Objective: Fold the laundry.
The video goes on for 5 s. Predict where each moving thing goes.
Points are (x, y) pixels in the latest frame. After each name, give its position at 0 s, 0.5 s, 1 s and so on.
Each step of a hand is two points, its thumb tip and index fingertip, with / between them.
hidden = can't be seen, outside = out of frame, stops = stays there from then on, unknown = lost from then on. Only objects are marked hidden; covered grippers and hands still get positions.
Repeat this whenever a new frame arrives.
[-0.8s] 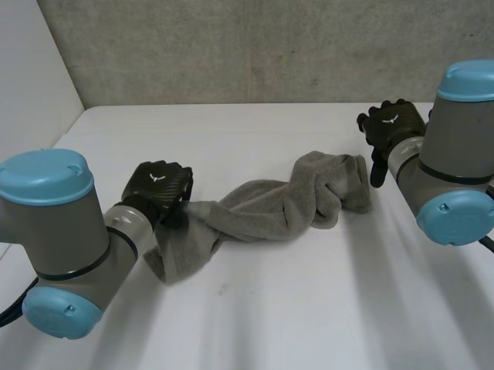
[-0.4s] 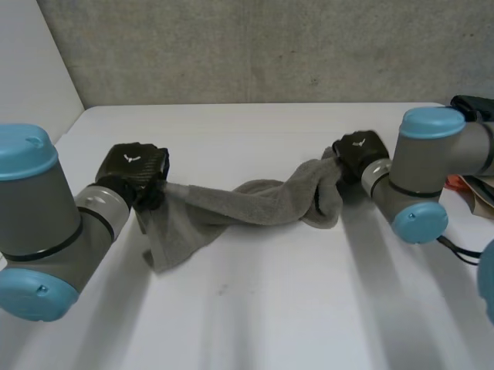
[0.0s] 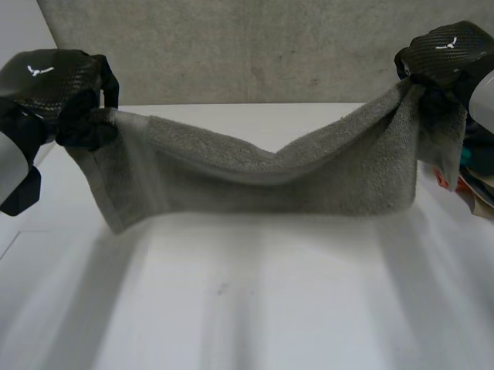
gray towel: (267, 168) (252, 214) (252, 214) (253, 212) (257, 206) (265, 200) (273, 193) (273, 217) (273, 217) (259, 27) (258, 133)
left robot hand: (113, 133)/(111, 113) (140, 175)/(147, 118) (144, 235)/(160, 186) (145, 261)/(165, 224) (141, 230)/(154, 207) (135, 208)/(143, 188) (129, 186)/(131, 170) (139, 207)/(142, 193) (137, 208)/(140, 194) outside outside
right robot hand: (415, 89)/(401, 79) (367, 154)/(351, 89) (372, 220)/(344, 158) (375, 263)/(339, 202) (377, 255)/(343, 197) (392, 206)/(369, 169) (407, 158)/(394, 141) (374, 195)/(356, 145) (406, 243)/(398, 203) outside outside

